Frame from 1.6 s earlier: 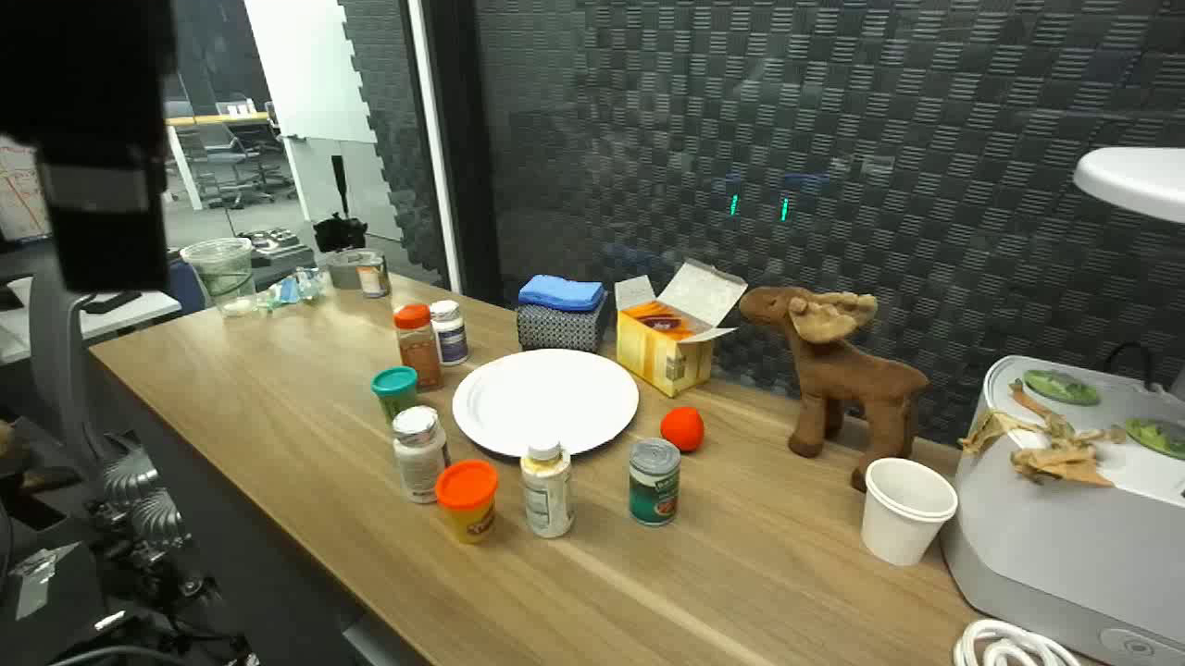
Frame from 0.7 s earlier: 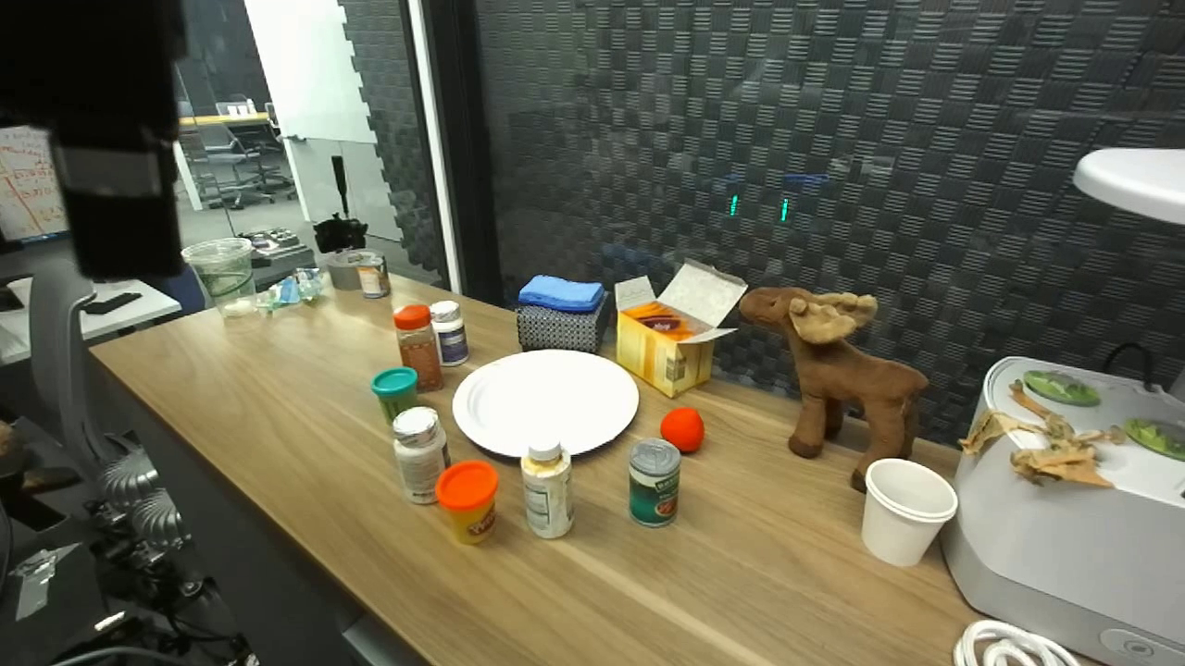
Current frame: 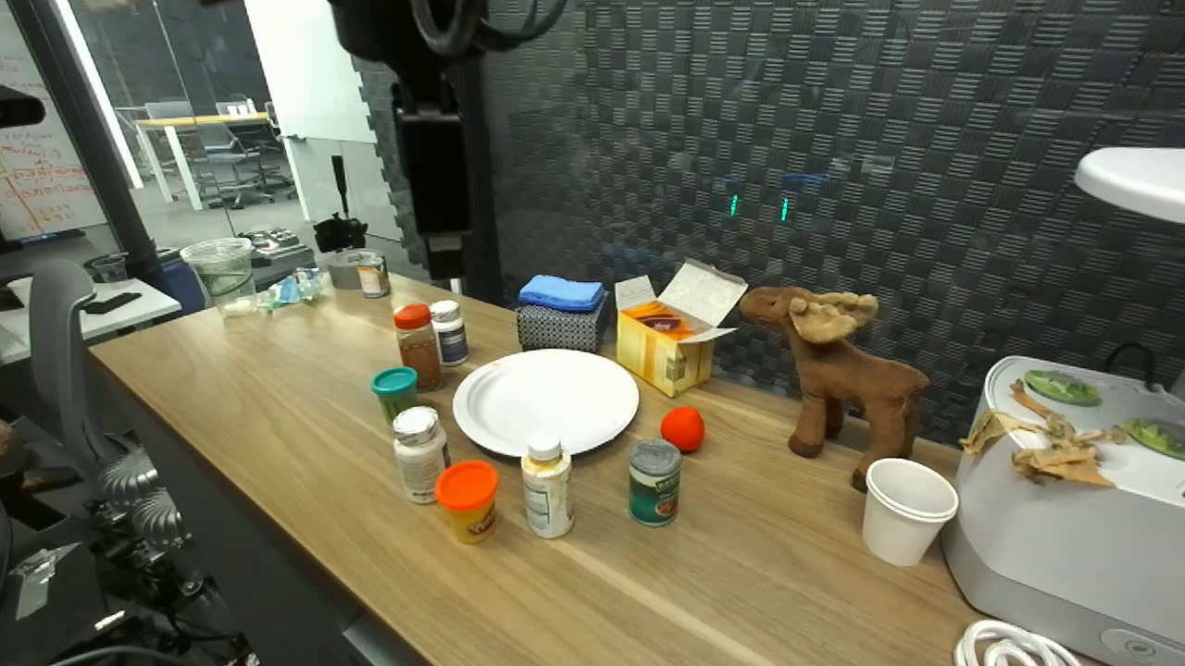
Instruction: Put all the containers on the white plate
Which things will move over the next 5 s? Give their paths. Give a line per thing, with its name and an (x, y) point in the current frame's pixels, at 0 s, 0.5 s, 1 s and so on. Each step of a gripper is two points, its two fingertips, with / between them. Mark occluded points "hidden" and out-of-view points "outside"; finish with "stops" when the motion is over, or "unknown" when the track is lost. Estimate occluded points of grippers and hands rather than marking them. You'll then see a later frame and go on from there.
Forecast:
slim white bottle with yellowish shoulder: (546, 488) (546, 488) (546, 488) (546, 488) (546, 488) (546, 488) (546, 474) (546, 404) (552, 352) (562, 347) (573, 341)
gripper: (448, 273)/(435, 208) (508, 362)/(514, 302) (531, 409)/(548, 349) (563, 451)/(578, 389) (552, 462)/(570, 402) (541, 466)/(558, 418) (544, 457)/(551, 437) (535, 383)/(543, 367) (545, 289)/(547, 278) (558, 291)/(555, 283) (577, 317)/(572, 309)

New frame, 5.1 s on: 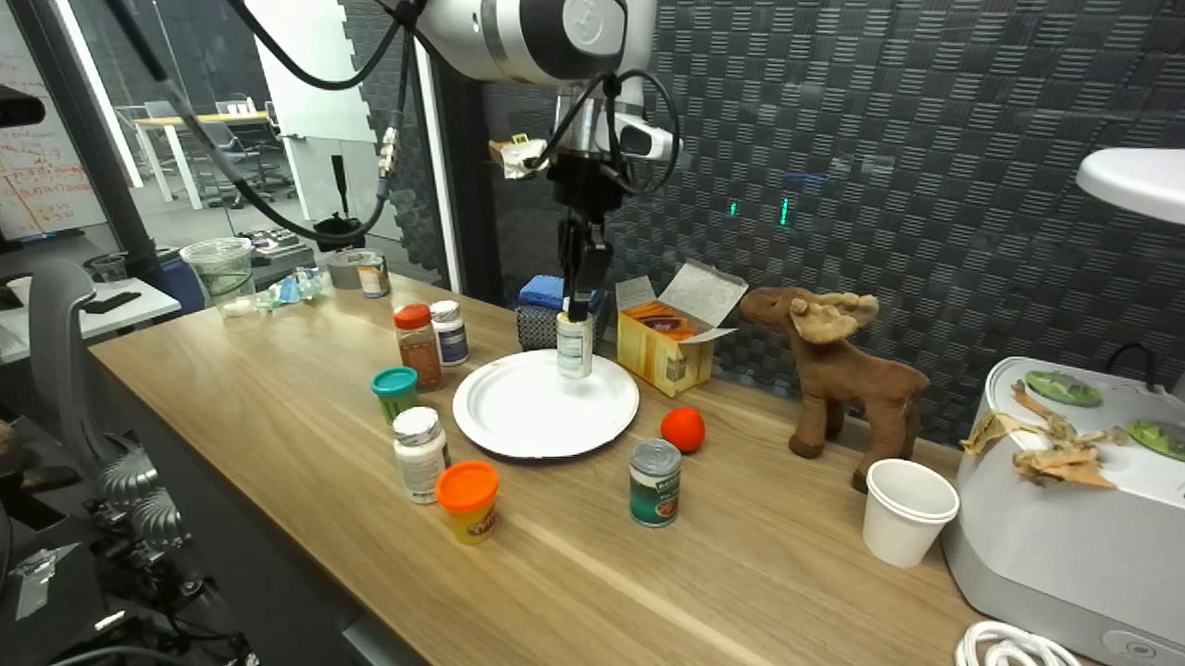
green-labelled tin can: (654, 483) (654, 483) (654, 483) (654, 483) (654, 483) (654, 483) (654, 483) (654, 483) (653, 482) (644, 462) (594, 415)
gripper: (578, 320)/(572, 312) (579, 337)/(572, 327) (594, 344)/(579, 325) (596, 314)/(566, 282) (687, 369)/(657, 319) (737, 424)/(705, 362) (701, 465)/(673, 402) (670, 497)/(647, 433) (659, 493)/(647, 456) (655, 478)/(644, 445) (600, 409)/(589, 383)

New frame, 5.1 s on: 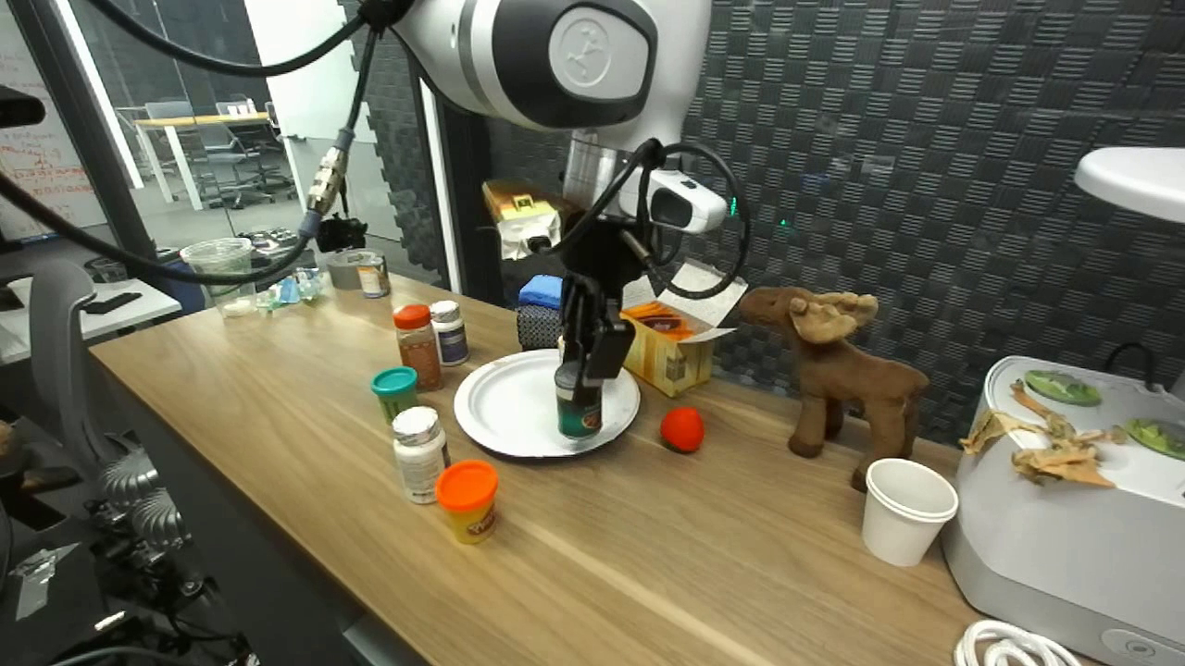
gripper: (585, 404)/(573, 380) (572, 393)/(548, 376) (586, 382)/(558, 368) (595, 385)/(567, 371) (608, 386)/(573, 369) (629, 376)/(570, 350) (584, 379)/(528, 346) (499, 400)/(466, 350) (479, 451)/(459, 396) (470, 461)/(456, 413) (448, 450)/(442, 401)

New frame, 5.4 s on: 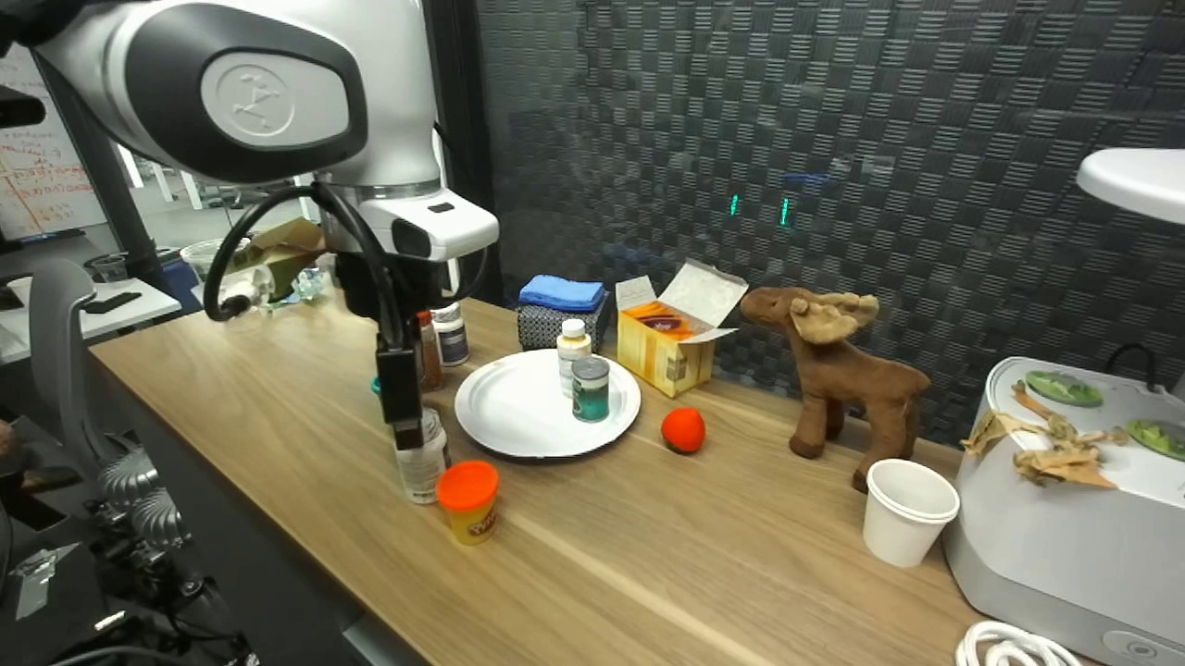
wide white pill bottle: (422, 455) (425, 456) (428, 457) (459, 388) (491, 331) (519, 355) (539, 369) (555, 378) (571, 387) (583, 394) (583, 394)
gripper: (413, 443)/(411, 392) (408, 450)/(408, 413) (415, 448)/(414, 423) (423, 378)/(418, 357) (488, 316)/(476, 299) (517, 340)/(503, 322) (543, 365)/(528, 346) (570, 385)/(554, 366) (586, 390)/(570, 370) (594, 382)/(565, 346) (578, 385)/(549, 333)

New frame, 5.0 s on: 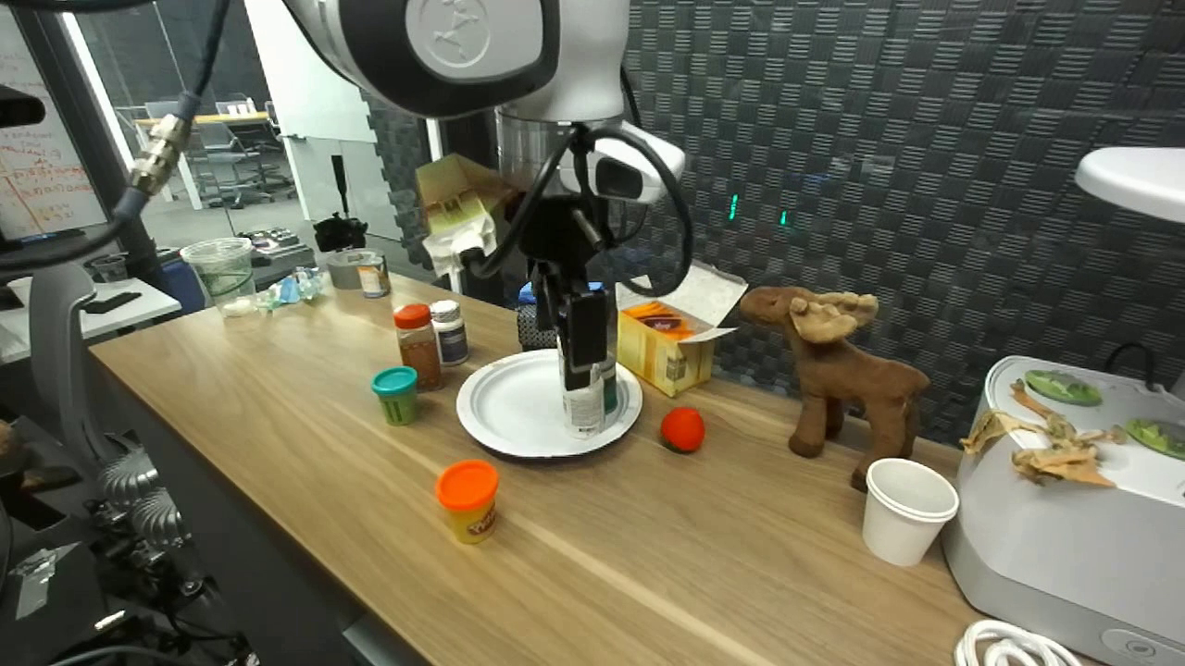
yellow tub with orange lid: (468, 501) (468, 501) (468, 501) (468, 502) (468, 504) (468, 506) (473, 477) (483, 407) (474, 372) (488, 364) (502, 357)
gripper: (578, 385)/(549, 333) (566, 450)/(543, 387) (552, 497)/(532, 431) (511, 515)/(497, 449) (479, 533)/(472, 462) (475, 513)/(470, 469) (479, 505)/(475, 465) (490, 405)/(481, 375) (485, 369)/(473, 347) (508, 357)/(496, 336) (513, 357)/(501, 337)

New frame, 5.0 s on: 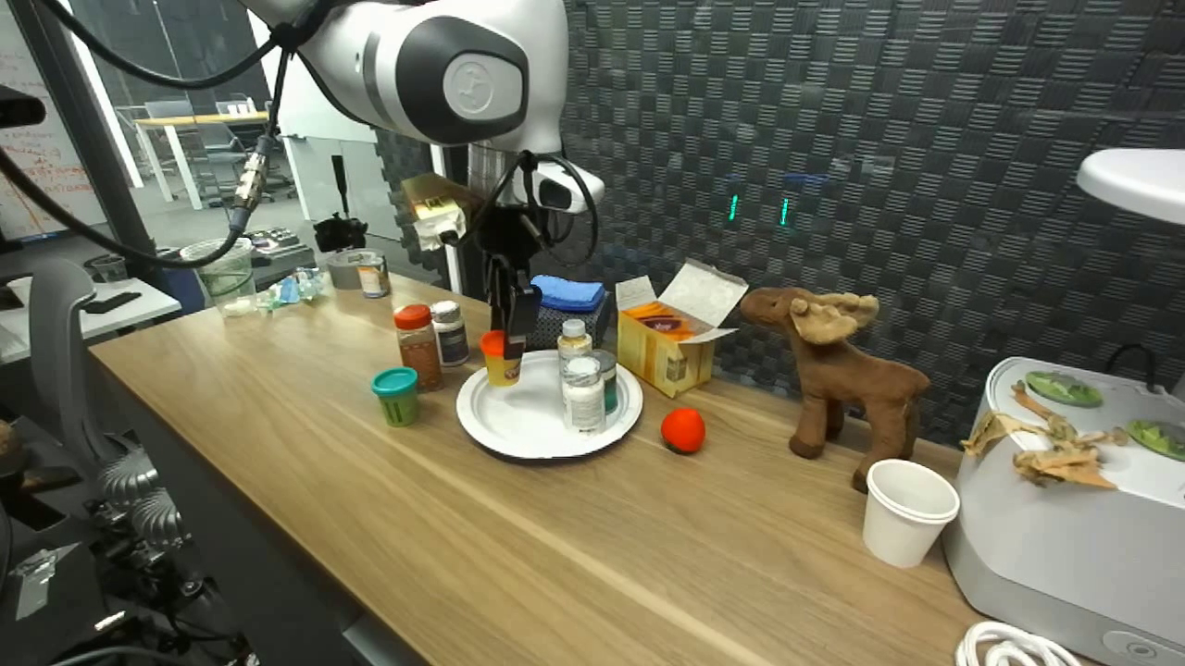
yellow tub with orange lid: (502, 357) (514, 366) (528, 363) stops
gripper: (513, 357)/(501, 337) (525, 367)/(511, 347) (537, 361)/(522, 342) (541, 360)/(516, 331) (531, 317)/(502, 285) (491, 332)/(468, 292) (434, 378)/(412, 335) (410, 387)/(385, 347) (395, 396)/(364, 363) (393, 405)/(358, 377) (412, 392)/(378, 370)

